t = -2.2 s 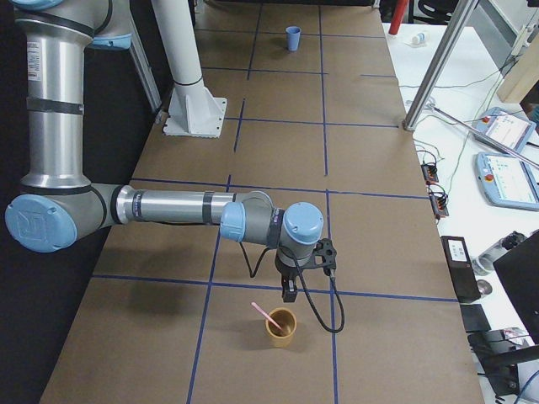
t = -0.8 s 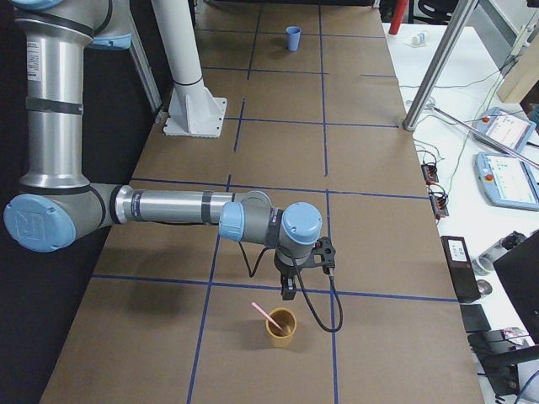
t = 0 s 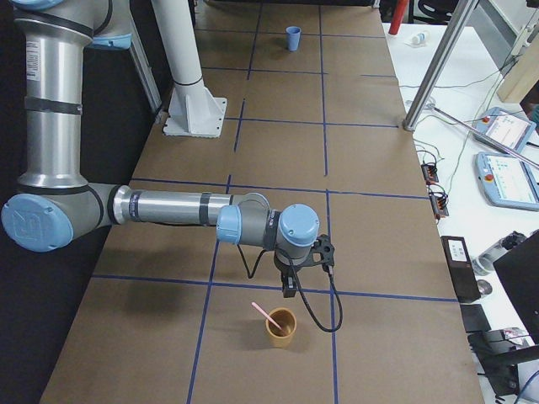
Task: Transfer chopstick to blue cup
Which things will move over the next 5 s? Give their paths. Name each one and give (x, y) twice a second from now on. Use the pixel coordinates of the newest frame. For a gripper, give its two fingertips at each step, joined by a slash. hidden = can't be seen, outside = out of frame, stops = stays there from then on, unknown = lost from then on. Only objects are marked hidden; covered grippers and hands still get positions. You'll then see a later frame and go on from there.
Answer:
blue cup: (293, 39) (293, 39) (293, 39) (293, 39) (293, 39) (294, 44) (297, 52) (292, 74) (285, 97) (281, 111) (280, 111)
robot's left gripper: outside outside/(298, 6) (296, 13)/(296, 19) (293, 21)/(292, 28) (295, 26)/(294, 33) (296, 32)/(296, 33) (298, 42)/(298, 42) (284, 83)/(284, 83) (282, 98)/(283, 98) (280, 102)/(280, 103) (284, 92)/(286, 98)

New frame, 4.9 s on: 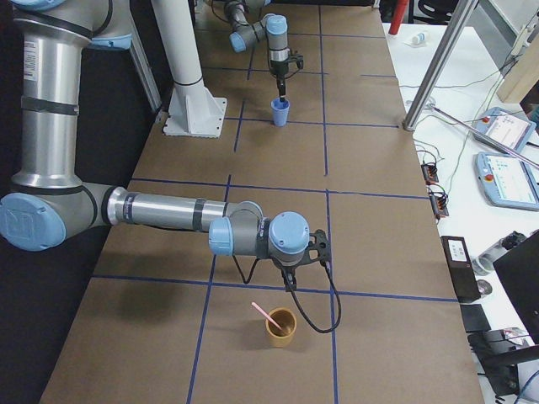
pink chopstick: (269, 318) (269, 318) (269, 318) (269, 317) (272, 314) (274, 311) (279, 273) (286, 223) (293, 173) (292, 128) (288, 96)
robot's left gripper: (281, 98)/(282, 102) (292, 74)/(296, 81) (298, 60)/(304, 67) stops
robot's right gripper: (284, 251)/(289, 281) (280, 264)/(285, 294) (264, 285)/(262, 316) (264, 294)/(257, 319) (260, 306)/(259, 311) (262, 303)/(261, 306) (255, 278)/(254, 281) (248, 222)/(246, 225) (272, 167)/(271, 169) (289, 108)/(288, 110) (281, 79)/(280, 81)

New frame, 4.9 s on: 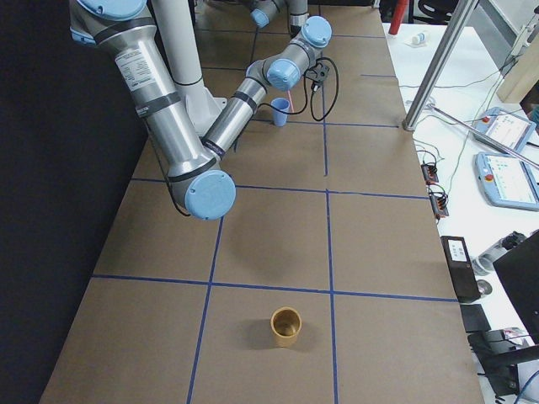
pink chopstick: (290, 97) (285, 94) (280, 94) (277, 97) (274, 101) (271, 104) hidden (271, 104) stops
robot's left gripper: (298, 60)/(302, 68) (298, 61)/(302, 68) (298, 60)/(302, 68) (298, 61)/(302, 68) (298, 61)/(302, 68) (298, 61)/(302, 69) (296, 58)/(300, 66) (296, 47)/(296, 56) (296, 25)/(293, 34) outside/(296, 4) outside
robot's right gripper: (283, 84)/(283, 86) (276, 75)/(275, 77) (275, 75)/(274, 76) (278, 79)/(277, 81) (277, 82)/(274, 86) (281, 77)/(274, 90) (296, 91)/(285, 108) (306, 145)/(300, 166) (297, 209)/(300, 234) (281, 253)/(287, 282) (268, 269)/(274, 299)

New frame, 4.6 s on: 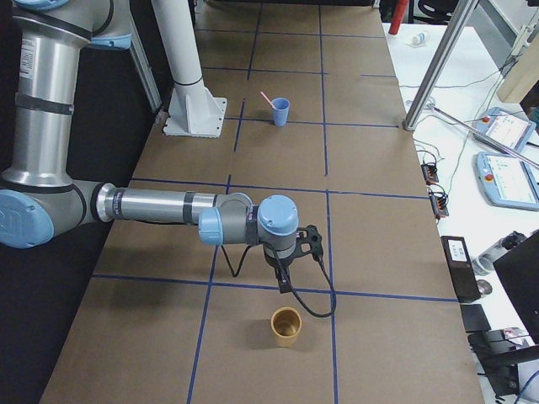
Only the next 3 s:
robot's right gripper: (277, 257)/(283, 286) (269, 269)/(274, 298) (276, 264)/(281, 294) stops

